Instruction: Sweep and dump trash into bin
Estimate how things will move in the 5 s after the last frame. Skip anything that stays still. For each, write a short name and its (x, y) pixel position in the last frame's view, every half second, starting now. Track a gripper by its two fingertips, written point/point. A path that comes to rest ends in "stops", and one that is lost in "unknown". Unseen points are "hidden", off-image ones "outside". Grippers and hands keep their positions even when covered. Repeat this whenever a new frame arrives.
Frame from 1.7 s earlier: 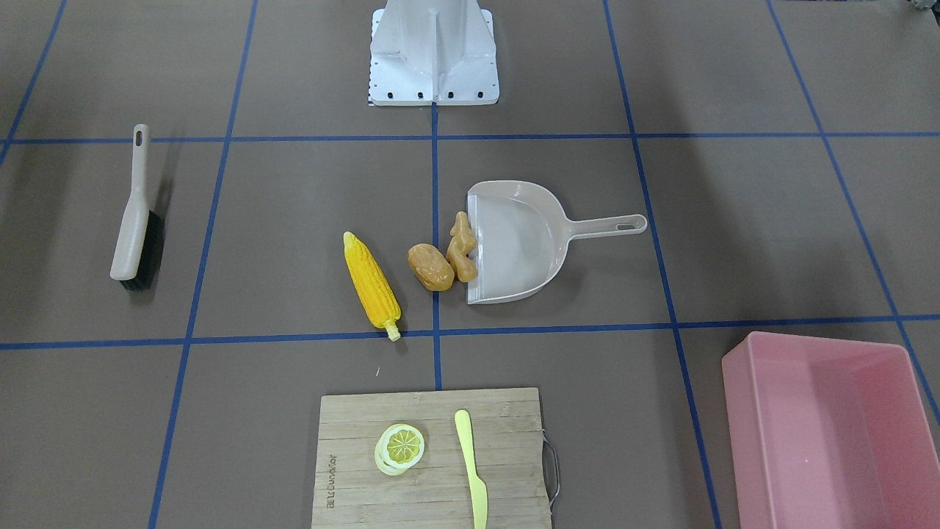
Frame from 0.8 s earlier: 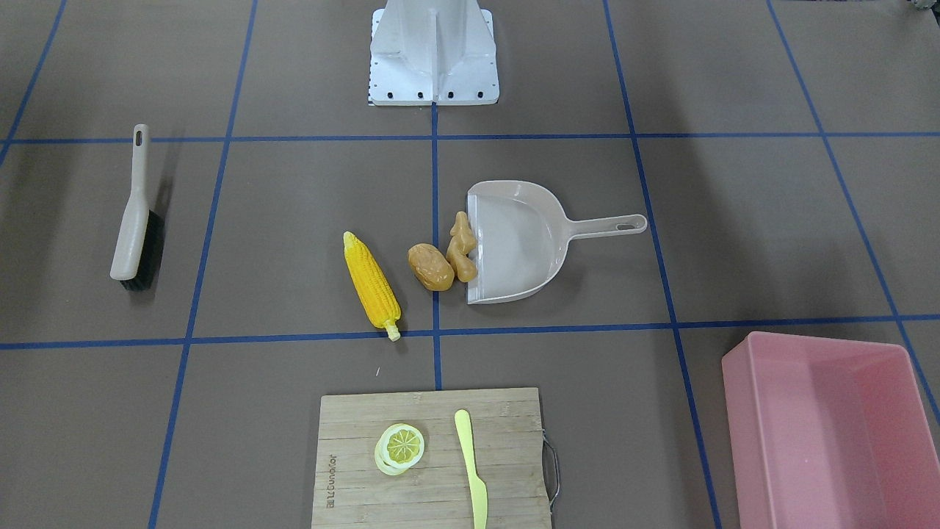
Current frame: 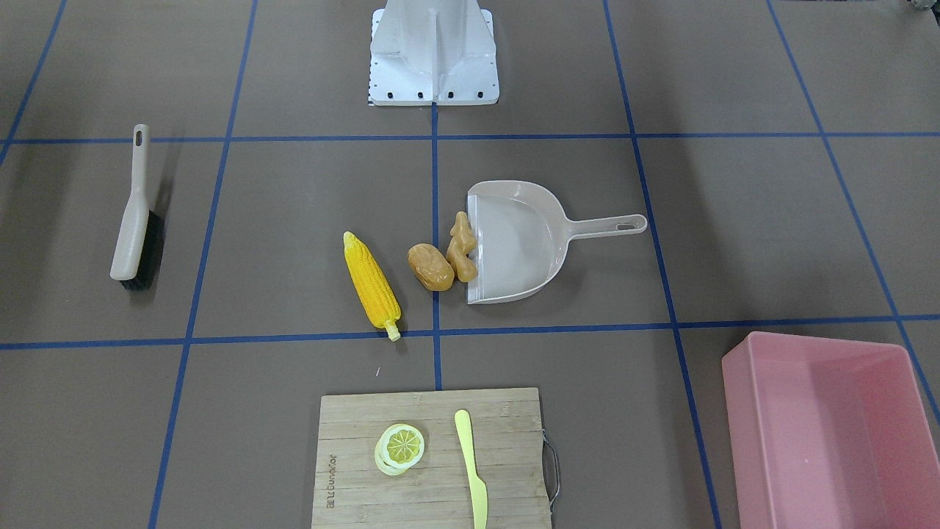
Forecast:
robot's left gripper: outside outside outside/(874, 177) (787, 219)/(746, 175) (692, 204)/(666, 158) (670, 212)/(648, 167) (650, 245)/(632, 200) (622, 255)/(607, 210) (596, 246)/(581, 204) (582, 241)/(572, 199) (597, 242)/(591, 200)
robot's right gripper: outside outside outside outside (9, 191)/outside (103, 176)/(42, 180) (142, 177)/(84, 180) (166, 178)/(112, 183) (177, 181)/(125, 185) (174, 165)/(123, 167) (165, 162)/(129, 164)

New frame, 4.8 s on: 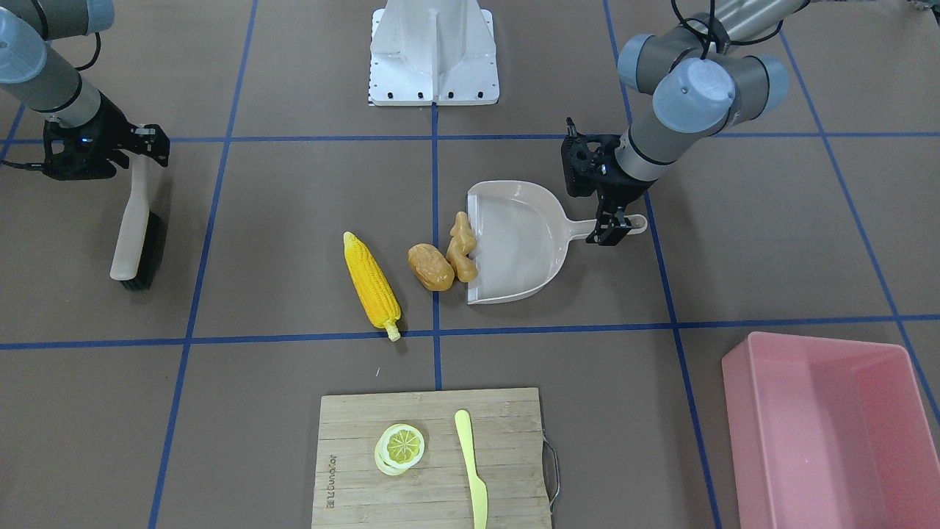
beige hand brush with black bristles: (137, 225) (136, 224) (135, 224) (136, 222) (138, 218) (171, 242) (217, 268) (266, 281) (303, 283) (351, 274) (395, 266)
yellow corn cob: (372, 285) (372, 285) (372, 285) (372, 285) (372, 285) (372, 285) (372, 285) (372, 285) (372, 285) (387, 276) (422, 271)
brown potato: (430, 267) (430, 267) (430, 267) (430, 267) (430, 267) (430, 267) (430, 267) (430, 267) (430, 267) (430, 267) (458, 266)
robot's left gripper: (588, 241)/(582, 199) (602, 245)/(595, 203) (604, 250)/(598, 209) (604, 250)/(598, 214) (610, 252)/(602, 215) (615, 250)/(606, 211) stops
robot's right gripper: (170, 162)/(127, 164) (162, 163)/(129, 165) (155, 167)/(140, 168) (149, 157)/(134, 157) (161, 141)/(144, 141) (171, 151)/(152, 152) (210, 196)/(191, 198) (256, 204)/(239, 206) (292, 215)/(276, 217) (333, 214)/(319, 216) (382, 199)/(369, 202)

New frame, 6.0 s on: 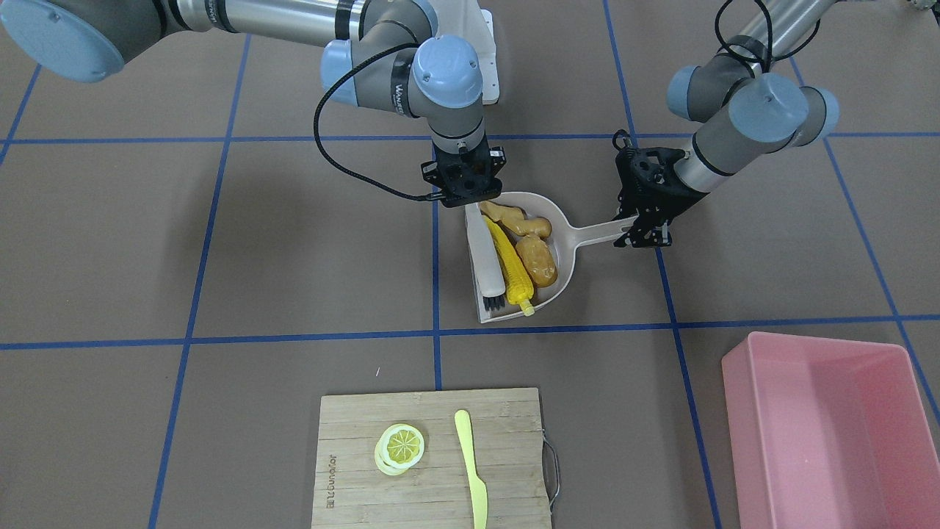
beige hand brush with black bristles: (485, 253) (470, 249) (454, 246) (391, 248) (274, 257) (156, 266) (90, 250) (51, 221) (37, 219) (23, 218) (12, 218)
beige dustpan: (530, 251) (530, 251) (530, 251) (557, 257) (613, 270) (670, 284) (779, 301) (916, 320) (919, 350) (919, 380) (919, 402)
yellow corn cob: (510, 266) (507, 268) (505, 269) (531, 277) (590, 290) (648, 304) (761, 321) (902, 340) (874, 404) (840, 469) (813, 523)
brown potato: (536, 260) (537, 261) (538, 262) (565, 267) (621, 277) (677, 286) (790, 299) (932, 313) (906, 365) (875, 419) (850, 466)
tan ginger root: (515, 220) (515, 222) (515, 223) (537, 229) (583, 240) (629, 250) (738, 269) (880, 290) (853, 337) (821, 385) (795, 425)
robot's left gripper: (614, 238)/(613, 236) (613, 237)/(613, 236) (612, 235)/(612, 234) (613, 234)/(612, 233) (610, 231)/(610, 229) (703, 240)/(701, 238) (912, 215)/(910, 214) outside outside outside outside
robot's right gripper: (475, 189)/(461, 192) (500, 177)/(486, 180) (499, 164)/(483, 168) (398, 168)/(382, 172) (274, 172)/(255, 176) (151, 192)/(130, 196) (108, 177)/(88, 180) (77, 147)/(60, 148) (51, 140)/(35, 141) (37, 150)/(22, 152) (35, 153)/(20, 154)

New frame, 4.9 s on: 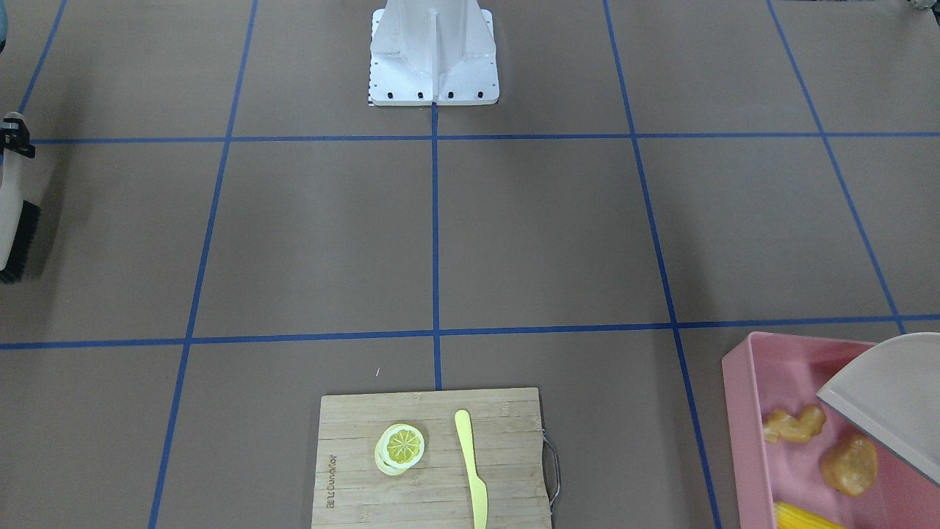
beige dustpan: (919, 406) (919, 385) (743, 302) (601, 242) (527, 214) (509, 213) (505, 218) stops
robot's left gripper: outside outside (880, 250)/(878, 248) (666, 211)/(666, 210) (589, 194)/(588, 188) (589, 203)/(581, 168) (673, 213)/(650, 173) (911, 211)/(851, 180) outside outside outside
robot's right gripper: (35, 153)/(20, 154) (36, 157)/(21, 158) (38, 157)/(23, 158) (40, 158)/(25, 159) (48, 157)/(16, 160) (53, 162)/(2, 168) outside outside outside outside outside

